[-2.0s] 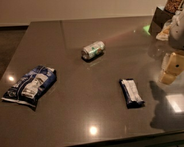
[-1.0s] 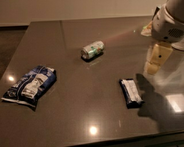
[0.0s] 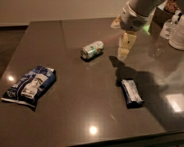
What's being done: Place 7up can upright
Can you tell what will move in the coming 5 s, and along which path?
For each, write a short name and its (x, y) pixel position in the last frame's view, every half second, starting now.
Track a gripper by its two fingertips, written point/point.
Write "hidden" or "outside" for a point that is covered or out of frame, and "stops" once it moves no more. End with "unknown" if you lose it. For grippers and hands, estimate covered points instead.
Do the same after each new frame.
silver and green 7up can: (93, 50) (93, 50) (93, 50) (93, 50) (93, 50) (93, 50) (93, 50) (93, 46) (93, 41) (93, 33) (92, 31)
robot gripper: (121, 59)/(111, 26) (116, 55)/(102, 26) (111, 54)/(94, 28) (108, 55)/(86, 31) (106, 56)/(80, 36) (104, 56)/(80, 38) (98, 55)/(85, 46) (99, 50)/(86, 41) (99, 45)/(87, 37) (100, 39)/(86, 30) (99, 37)/(85, 29)

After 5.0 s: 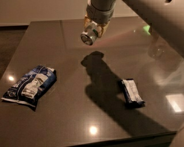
silver and green 7up can: (92, 31) (93, 31) (94, 30) (92, 29) (90, 28) (89, 28) (87, 28) (87, 29) (86, 31) stops
robot gripper: (99, 37)/(85, 29) (101, 37)/(86, 29) (101, 34)/(86, 29) (94, 32)/(88, 29) (87, 31)/(89, 29) (82, 30)/(90, 29) (80, 30)/(89, 29) (80, 31)/(88, 30) (79, 34)/(87, 31) (79, 35)/(86, 31) (78, 36)/(85, 31)

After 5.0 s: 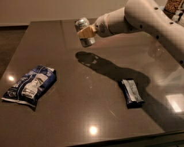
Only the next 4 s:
silver and green 7up can: (85, 32) (84, 34) (83, 36) (82, 38) (81, 39) (80, 39) (79, 40) (79, 40) (78, 41)
robot gripper: (78, 36)/(85, 31) (77, 38)/(84, 32) (77, 40)/(83, 34) (76, 42)/(82, 35) (75, 43)/(82, 35) (74, 43)/(81, 36) (73, 44)/(80, 36) (72, 44)/(79, 36) (72, 45)/(79, 37)

